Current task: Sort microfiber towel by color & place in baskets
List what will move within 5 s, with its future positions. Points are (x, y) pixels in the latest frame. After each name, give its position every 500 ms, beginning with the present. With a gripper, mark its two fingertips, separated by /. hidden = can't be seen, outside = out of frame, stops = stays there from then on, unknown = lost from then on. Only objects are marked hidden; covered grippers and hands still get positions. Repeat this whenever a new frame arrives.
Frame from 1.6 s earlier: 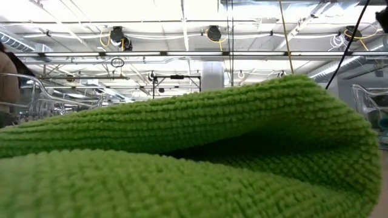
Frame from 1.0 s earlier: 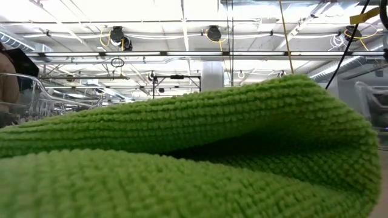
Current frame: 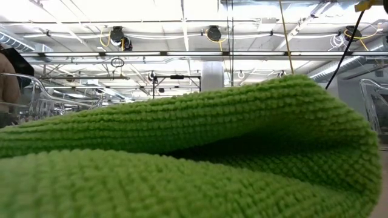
robot's left gripper: outside outside outside outside outside outside (142, 0)/outside (166, 25)/(174, 20) (159, 40)/(162, 40) (159, 44)/(162, 42) (162, 42)/(165, 38)
robot's right gripper: outside outside outside outside (201, 5)/(201, 5) (180, 37)/(180, 37) (194, 85)/(199, 85) (196, 101)/(203, 104) (199, 120)/(207, 122) (204, 131)/(213, 132) (213, 120)/(221, 121)

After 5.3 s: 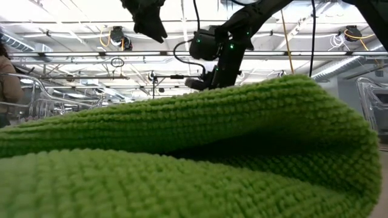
robot's left gripper: (163, 42)/(166, 37) (165, 38)/(168, 32) (165, 43)/(168, 34) (168, 68)/(174, 60) (186, 77)/(194, 71) (187, 113)/(197, 107) (172, 86)/(181, 81) (177, 89)/(186, 85) (186, 92)/(193, 87) (183, 105)/(190, 104) (187, 101)/(195, 98)
robot's right gripper: (209, 123)/(217, 124) (211, 131)/(219, 131) (213, 140)/(213, 140) (214, 109)/(214, 109) (210, 91)/(210, 91) (221, 111)/(225, 113) (211, 138)/(221, 140) (208, 139)/(209, 139) (208, 117)/(209, 118) (208, 111)/(208, 111) (202, 97)/(203, 97)

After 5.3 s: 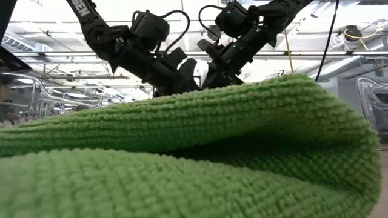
green microfiber towel: hidden hidden hidden hidden hidden hidden (194, 110) (200, 92) (199, 110) hidden hidden
robot's left gripper: (197, 101)/(207, 96) (198, 103)/(207, 98) (202, 103)/(209, 97) (202, 104)/(209, 96) (200, 107)/(202, 105) (197, 93)/(198, 93) (176, 73)/(177, 72) (169, 42)/(169, 41) (156, 72)/(157, 71) (153, 113)/(156, 113) (158, 78)/(166, 74)
robot's right gripper: (201, 94)/(201, 94) (200, 94)/(200, 95) (209, 102)/(209, 103) (202, 97)/(203, 97) (202, 96)/(202, 96) (213, 105)/(214, 105) (241, 100)/(241, 100) (239, 60)/(239, 60) (251, 78)/(251, 78) (278, 130)/(283, 132) (237, 99)/(243, 106)

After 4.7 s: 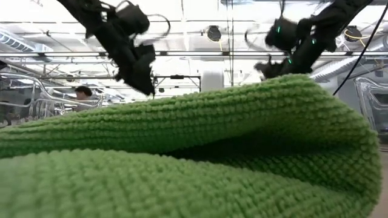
robot's left gripper: (150, 96)/(156, 95) (160, 78)/(167, 75) (163, 111)/(171, 109) (166, 131)/(173, 128) (193, 98)/(199, 92) (147, 73)/(150, 71) (146, 56)/(150, 51) (147, 56)/(146, 48) (141, 95)/(137, 90) (151, 114)/(146, 112) (150, 136)/(145, 135)
robot's right gripper: (258, 110)/(267, 116) (239, 125)/(246, 130) (312, 146)/(312, 148) (255, 106)/(258, 113) (244, 132)/(245, 137) (172, 133)/(175, 137) (182, 128)/(182, 129) (262, 112)/(255, 113) (325, 139)/(312, 137) (326, 139)/(315, 138) (335, 139)/(323, 139)

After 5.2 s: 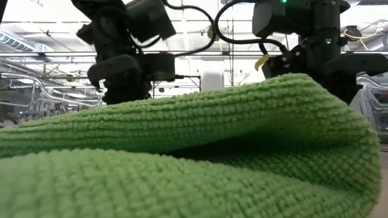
robot's left gripper: (153, 142)/(149, 140) (128, 159)/(125, 163) (107, 159)/(102, 162) (85, 158)/(82, 162) (88, 159)/(86, 161) (105, 156)/(102, 156) (99, 157)/(99, 157) (79, 152)/(79, 152) (76, 125)/(76, 125) (99, 127)/(99, 127) (106, 126)/(106, 126)
robot's right gripper: (324, 139)/(313, 137) (310, 138)/(303, 137) (323, 141)/(310, 138) (323, 158)/(309, 156) (329, 140)/(310, 138) (330, 164)/(310, 159) (330, 157)/(329, 157) (340, 141)/(339, 141) (341, 112)/(341, 112) (317, 116)/(317, 116) (300, 118)/(300, 118)

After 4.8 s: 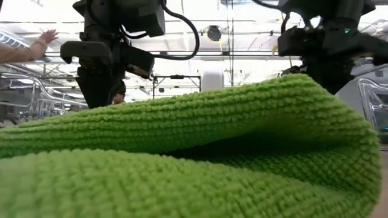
robot's left gripper: (102, 126)/(102, 126) (117, 122)/(117, 122) (138, 112)/(138, 112) (132, 113)/(132, 113) (136, 113)/(136, 113) (125, 122)/(125, 122) (132, 127)/(132, 127) (134, 127)/(133, 127) (121, 126)/(121, 128) (126, 114)/(127, 117) (147, 82)/(152, 81)
robot's right gripper: (308, 117)/(308, 117) (293, 119)/(293, 119) (285, 118)/(285, 118) (283, 118)/(283, 118) (263, 96)/(263, 96) (263, 116)/(263, 116) (263, 117)/(263, 117) (265, 122)/(265, 122) (255, 112)/(256, 111) (247, 90)/(249, 91) (243, 77)/(250, 81)

